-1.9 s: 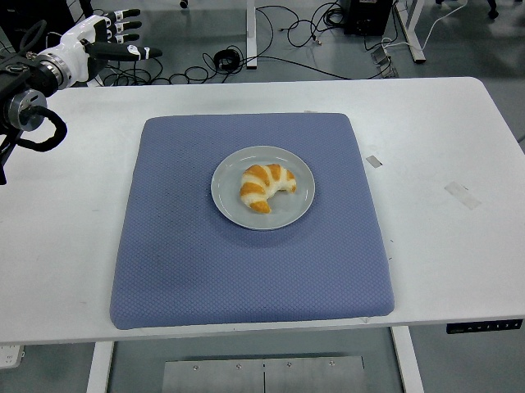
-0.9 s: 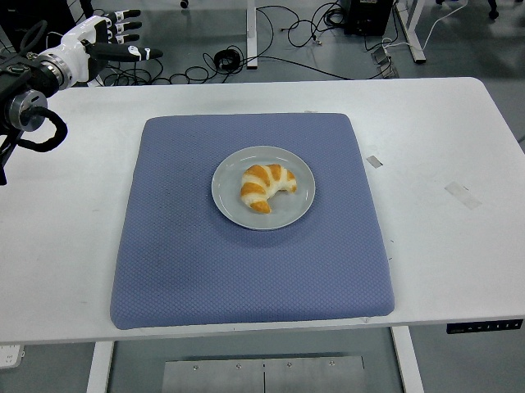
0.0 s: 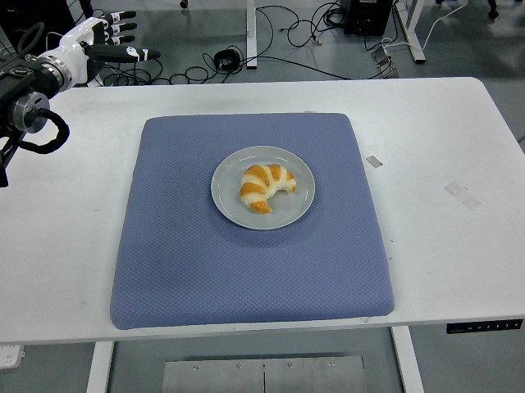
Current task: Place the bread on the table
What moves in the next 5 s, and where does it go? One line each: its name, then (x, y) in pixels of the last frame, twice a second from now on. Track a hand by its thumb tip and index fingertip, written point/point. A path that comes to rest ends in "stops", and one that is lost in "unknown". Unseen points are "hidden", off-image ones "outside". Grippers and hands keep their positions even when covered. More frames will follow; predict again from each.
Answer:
black and white robot hand: (159, 54)/(135, 14) (191, 70)/(178, 22) (236, 98)/(241, 39) (261, 143)/(282, 82) (259, 169)/(284, 112) (258, 189)/(279, 134) (267, 202)/(285, 146) (271, 204)/(288, 148) (274, 205)/(289, 150) (273, 205)/(290, 155) (271, 204)/(287, 163)

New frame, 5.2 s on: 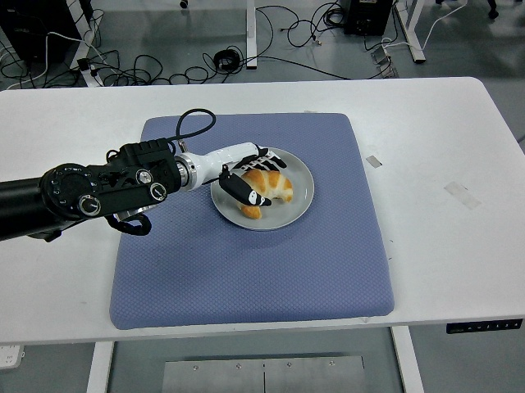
striped croissant: (262, 191) (258, 195) (256, 190) (250, 167) (215, 131) (173, 136) (160, 151) (160, 157) (162, 158) (173, 161) (173, 161)
black and white robot hand: (271, 203)/(286, 166) (267, 196)/(280, 174) (266, 188)/(278, 172) (261, 165)/(271, 148) (224, 127)/(233, 109) (182, 131)/(189, 113) (168, 146)/(175, 130) (169, 152)/(175, 135) (169, 153)/(174, 134) (171, 154)/(176, 128) (174, 151)/(170, 103)

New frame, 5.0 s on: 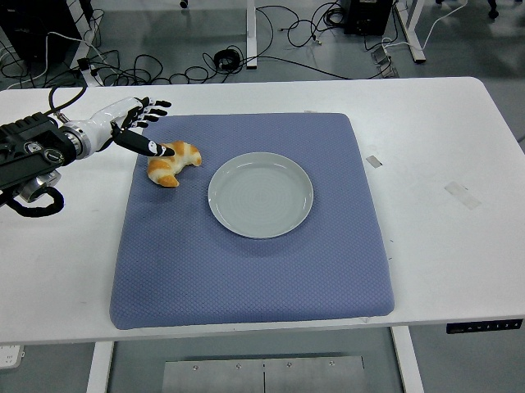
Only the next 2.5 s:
black and white robot hand: (174, 153)/(171, 105) (177, 108)/(163, 56) (139, 55)/(117, 22) (105, 4)/(76, 0) (62, 9)/(35, 0) (84, 7)/(48, 0)

